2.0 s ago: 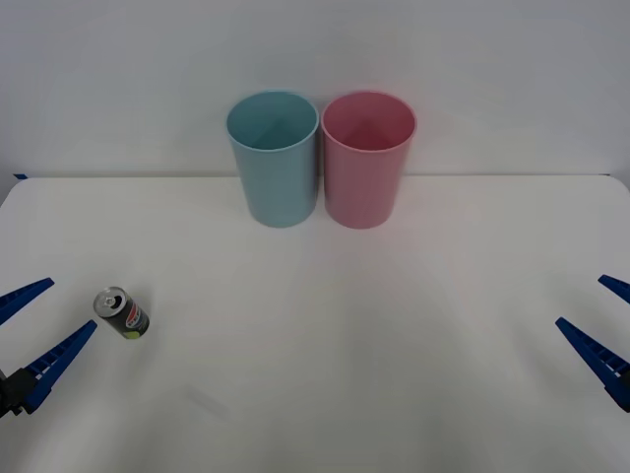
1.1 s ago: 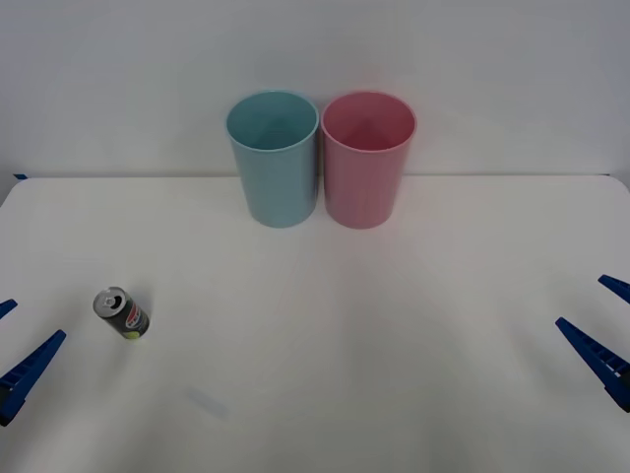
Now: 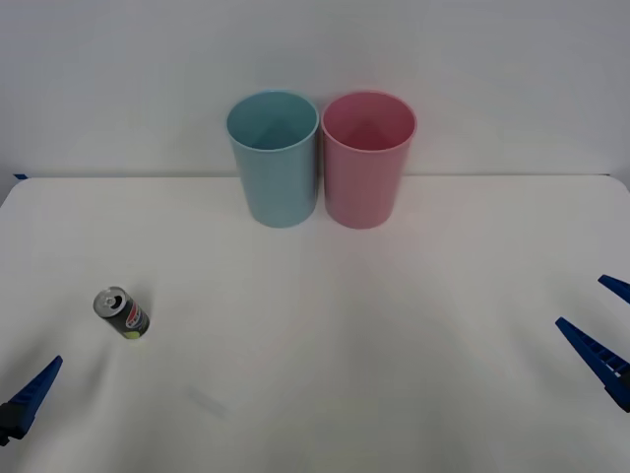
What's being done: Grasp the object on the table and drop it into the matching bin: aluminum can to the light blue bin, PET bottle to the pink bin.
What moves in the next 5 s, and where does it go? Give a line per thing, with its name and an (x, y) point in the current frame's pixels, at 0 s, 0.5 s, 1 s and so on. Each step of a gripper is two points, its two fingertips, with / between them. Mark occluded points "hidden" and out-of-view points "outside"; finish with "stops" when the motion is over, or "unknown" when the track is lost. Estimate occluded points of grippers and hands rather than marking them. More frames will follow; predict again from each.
black Pepsi can: (122, 313) (122, 313) (122, 313) (122, 313) (122, 313) (122, 313) (122, 312) (113, 294) (99, 266) (90, 230) (101, 164)
robot's left gripper: (55, 360)/outside (84, 347)/(30, 334) (110, 339)/(56, 324) (135, 331)/(83, 318) (153, 316)/(104, 304) (159, 307)/(110, 295) (143, 303)/(127, 299) (135, 296)/(132, 295) (117, 269)/(113, 268) (103, 220)/(99, 219) (113, 153)/(110, 153)

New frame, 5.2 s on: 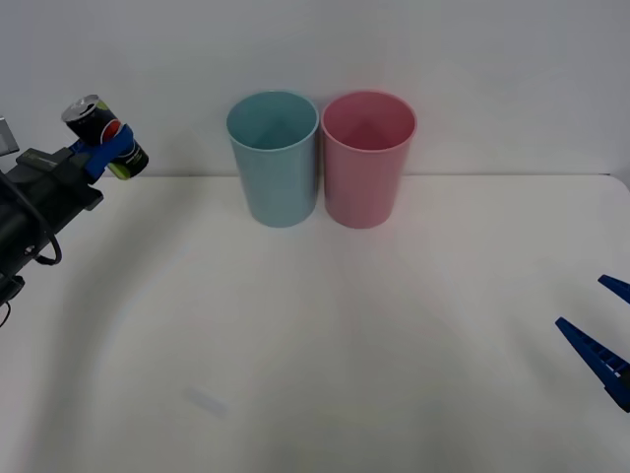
black Pepsi can: (105, 137) (143, 92) (193, 64) (237, 51) (252, 51) hidden hidden hidden hidden hidden hidden
robot's left gripper: (124, 123)/(121, 123) (163, 79)/(160, 79) (212, 53)/(209, 53) (258, 43)/(255, 43) (269, 42)/(263, 42) (282, 40)/(241, 36) (261, 47)/(218, 44) (214, 71)/(173, 67) (156, 119)/(116, 109) (99, 184)/(56, 161) (62, 240)/(19, 207)

